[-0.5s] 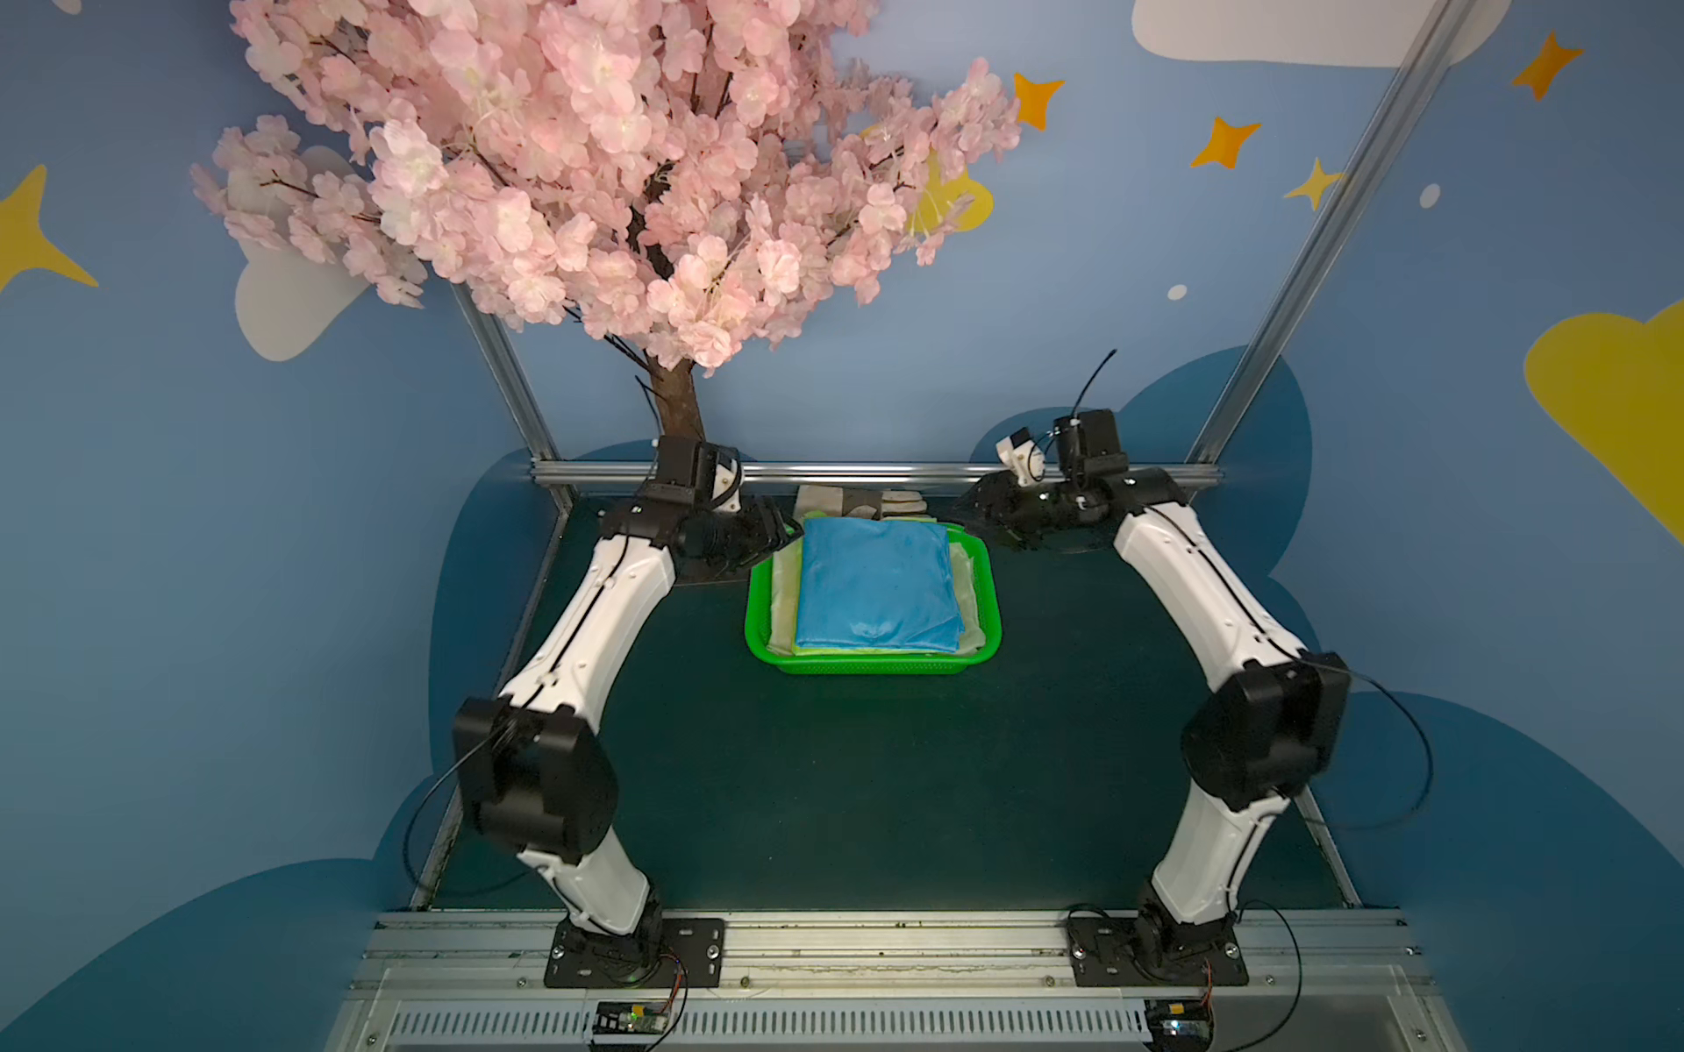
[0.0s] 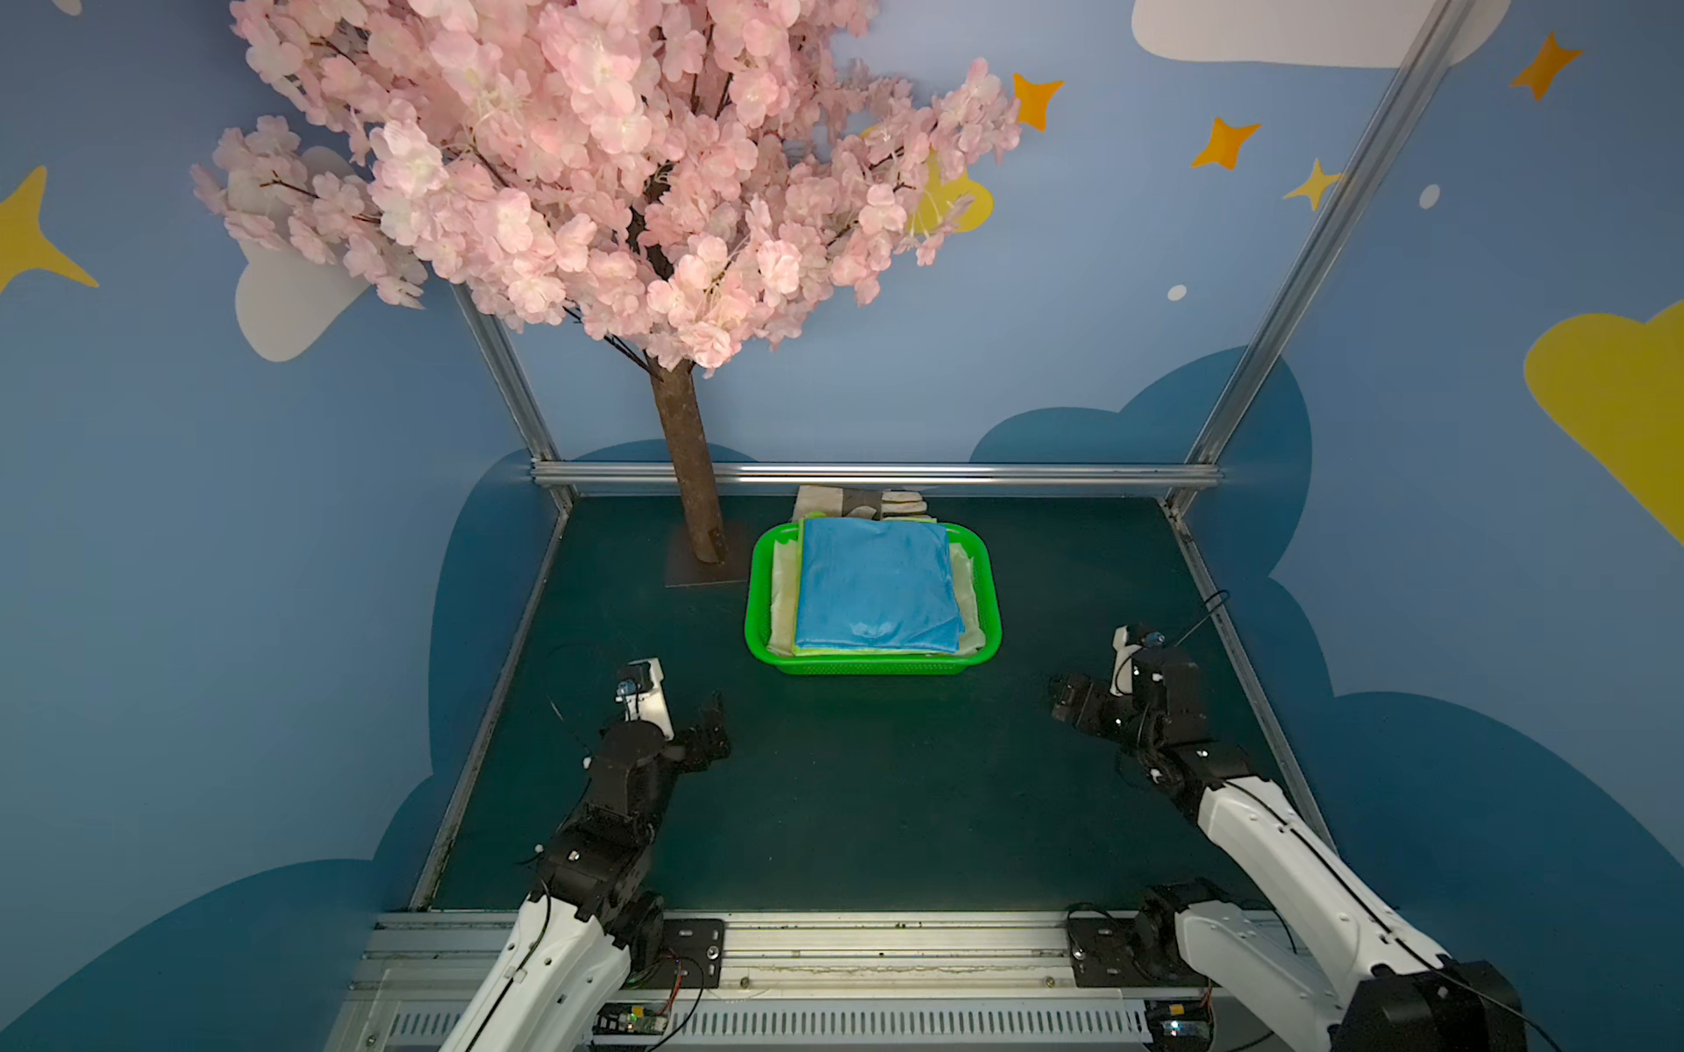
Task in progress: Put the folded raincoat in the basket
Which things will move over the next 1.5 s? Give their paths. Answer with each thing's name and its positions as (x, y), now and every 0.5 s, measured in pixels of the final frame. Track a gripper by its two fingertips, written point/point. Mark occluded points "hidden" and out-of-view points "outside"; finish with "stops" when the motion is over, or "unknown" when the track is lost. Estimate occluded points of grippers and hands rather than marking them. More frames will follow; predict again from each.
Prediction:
left gripper: (729, 747)/(721, 702) (697, 726)/(689, 694) (707, 702)/(701, 673) (716, 679)/(713, 652)
right gripper: (1055, 679)/(1050, 713) (1071, 660)/(1063, 694) (1072, 652)/(1066, 685) (1074, 644)/(1068, 676)

